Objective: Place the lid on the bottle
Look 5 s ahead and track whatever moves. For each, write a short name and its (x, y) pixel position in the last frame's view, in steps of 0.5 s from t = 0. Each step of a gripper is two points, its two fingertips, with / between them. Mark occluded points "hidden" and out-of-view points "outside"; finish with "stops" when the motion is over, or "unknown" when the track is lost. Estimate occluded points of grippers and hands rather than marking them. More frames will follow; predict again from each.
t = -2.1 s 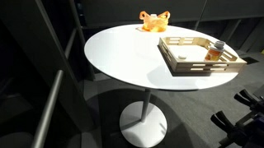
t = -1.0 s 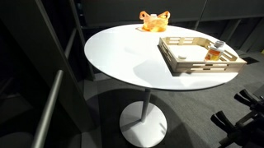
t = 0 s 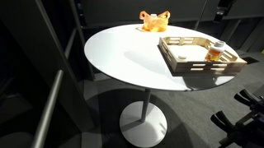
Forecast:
white bottle lid: (182, 57) (182, 57) (182, 57) (182, 57) (182, 57) (182, 57) (182, 57) (182, 57) (182, 57) (183, 56) (185, 49)
gripper: (224, 17)/(217, 22) (215, 23)/(208, 27) (212, 29)/(205, 33) (200, 40)/(192, 45) (190, 46)/(183, 51) (187, 50)/(179, 55) (186, 51)/(179, 56) (186, 52)/(179, 57) (185, 54)/(179, 59) (182, 54)/(179, 57) (183, 50)/(180, 52)

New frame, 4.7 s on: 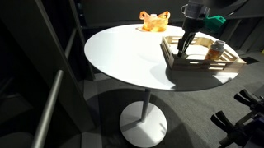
white bottle lid: (183, 55) (187, 46) (192, 37) (203, 37) (214, 38) (222, 38) (224, 39) (225, 39) (225, 40) stops
gripper: (182, 54)/(179, 56) (184, 46)/(181, 48) (192, 35)/(188, 38) (204, 32)/(200, 35) (215, 36)/(211, 39) (222, 39)/(219, 41) (226, 40)/(223, 43) (225, 39)/(222, 41) (223, 39)/(220, 42) (222, 39)/(219, 42) (221, 39)/(218, 42)

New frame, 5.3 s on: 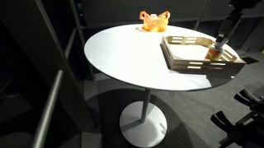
gripper: (221, 40)/(218, 42) (222, 40)/(219, 43) (221, 41)/(218, 43) (221, 41)/(218, 43) (221, 42)/(218, 44) (223, 42)/(220, 45) (223, 42)/(220, 45) (223, 42)/(219, 44) (222, 41)/(218, 44) (224, 42)/(219, 46) (227, 39)/(219, 44)

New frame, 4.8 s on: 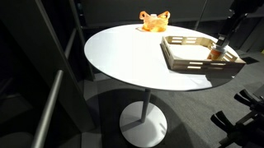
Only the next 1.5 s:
gripper: (227, 40)/(219, 46) (232, 37)/(224, 42) (241, 28)/(233, 32) (252, 8)/(243, 11)

